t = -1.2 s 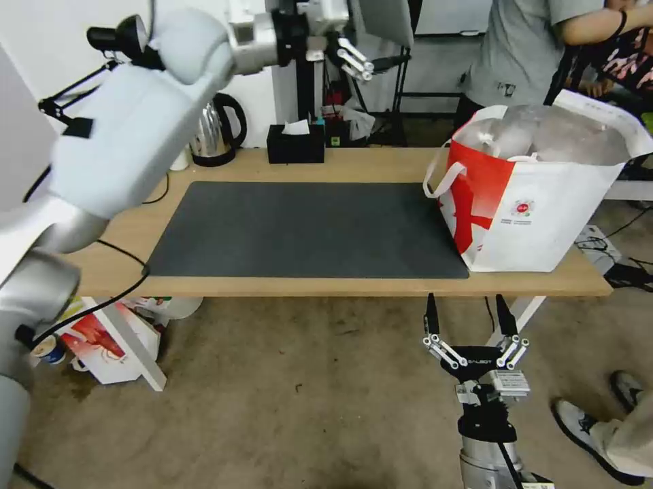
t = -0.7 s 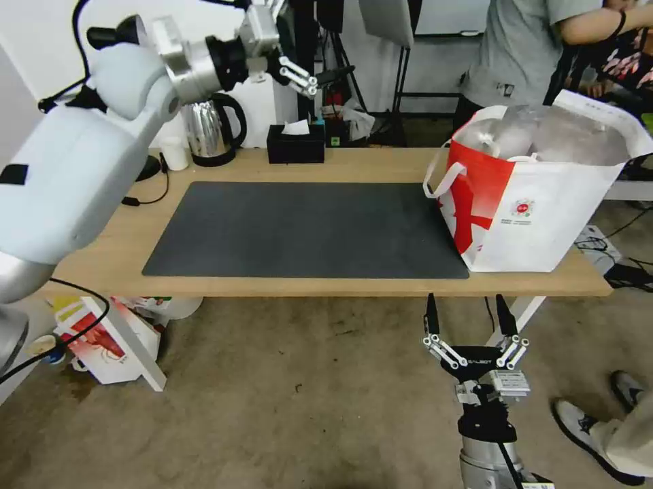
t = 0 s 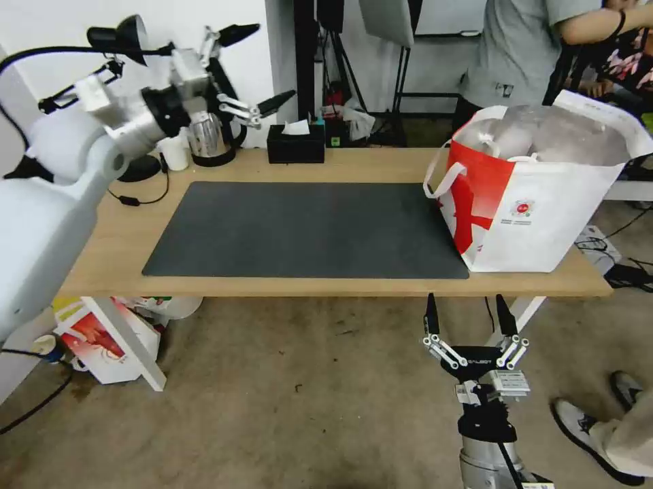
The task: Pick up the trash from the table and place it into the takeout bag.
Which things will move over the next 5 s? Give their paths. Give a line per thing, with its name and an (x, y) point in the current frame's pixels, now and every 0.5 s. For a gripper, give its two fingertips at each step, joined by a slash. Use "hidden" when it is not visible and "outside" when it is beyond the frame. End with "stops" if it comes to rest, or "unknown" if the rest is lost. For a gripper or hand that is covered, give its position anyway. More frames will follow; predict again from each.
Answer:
robot's left gripper: (262, 30)/(294, 92) (198, 51)/(243, 106) (167, 102)/(218, 143) (135, 135)/(195, 160) (104, 164)/(171, 182) (88, 198)/(159, 215) (97, 246)/(164, 261) (117, 271)/(181, 288) (122, 283)/(184, 297) (106, 290)/(169, 300) (110, 299)/(170, 307)

